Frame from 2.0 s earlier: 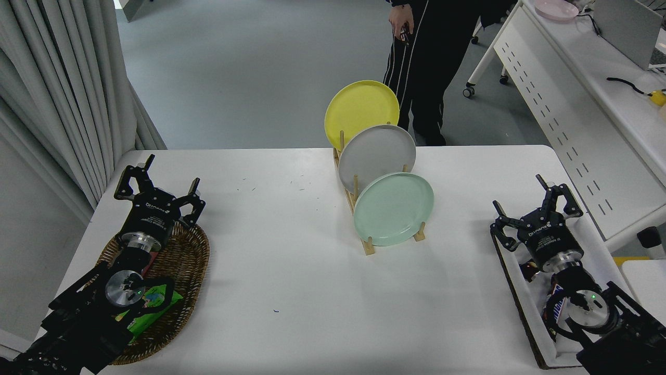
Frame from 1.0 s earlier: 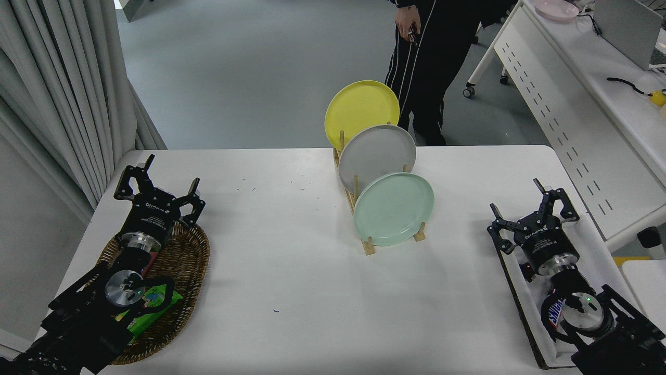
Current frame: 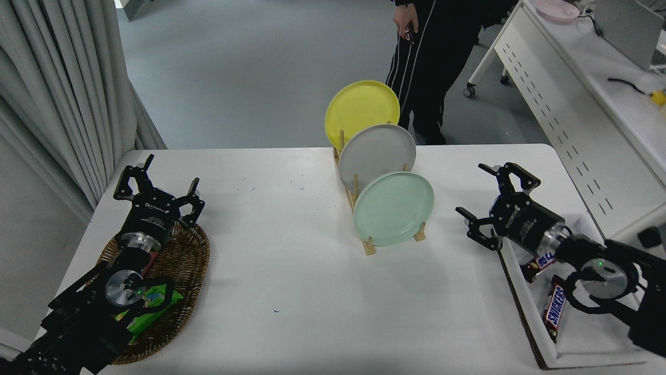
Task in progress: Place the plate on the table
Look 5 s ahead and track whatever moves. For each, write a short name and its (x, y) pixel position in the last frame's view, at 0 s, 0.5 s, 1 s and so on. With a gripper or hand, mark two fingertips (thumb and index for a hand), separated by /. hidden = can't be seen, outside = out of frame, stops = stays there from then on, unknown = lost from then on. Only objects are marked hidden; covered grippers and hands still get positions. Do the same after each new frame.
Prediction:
human hand on the left: (416, 31)/(409, 37) (413, 29)/(405, 36) (414, 28)/(406, 35) (414, 27)/(407, 35) (415, 27)/(408, 35) (414, 28)/(407, 35) (412, 25)/(405, 34) (417, 24)/(410, 32) (420, 22)/(413, 29) (416, 17)/(409, 24) (415, 14)/(408, 21)
robot's right gripper: (483, 166)/(461, 203) (459, 153)/(447, 200) (433, 138)/(425, 184) (421, 145)/(414, 188) (415, 144)/(411, 185) (408, 148)/(407, 189) (405, 152)/(404, 186) (401, 159)/(401, 185) (398, 162)/(397, 183) (396, 164)/(396, 179) (396, 164)/(396, 174)

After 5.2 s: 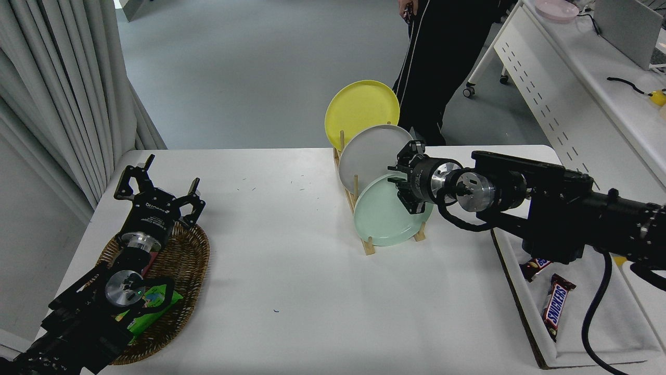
light green plate: (393, 209) (393, 209) (394, 203) (387, 200) (367, 214) (358, 254) (345, 288) (336, 314) (337, 323) stops
human hand on the left: (415, 14)/(408, 20) (415, 13)/(408, 19) (414, 13)/(407, 19) (413, 14)/(407, 20) (412, 15)/(406, 21) (412, 15)/(405, 21) (406, 14)/(398, 20) (393, 17)/(385, 23) (375, 36)/(366, 43) (376, 48)/(368, 55) (380, 47)/(371, 54)
human hand on the right: outside outside outside outside outside outside outside outside (475, 32)/(477, 37) outside (469, 54)/(468, 61)
robot's right gripper: (396, 164)/(395, 173) (396, 169)/(396, 170) (404, 160)/(404, 160) (399, 146)/(399, 146) (390, 169)/(390, 169) (389, 224)/(389, 224) (378, 264)/(378, 264) (373, 293)/(373, 293) (374, 302)/(374, 302) (380, 300)/(380, 300) (397, 290)/(373, 307)

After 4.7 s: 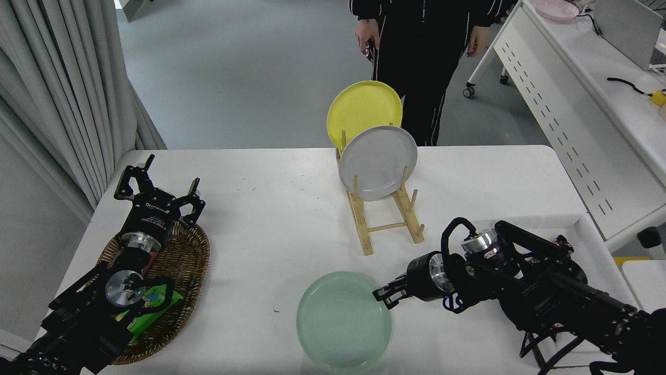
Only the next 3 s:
robot's right gripper: (381, 300)/(381, 300) (398, 286)/(371, 306) (378, 262)/(354, 289) (384, 209)/(360, 244) (483, 141)/(446, 171) (553, 153)/(510, 178) (553, 170)/(510, 192)

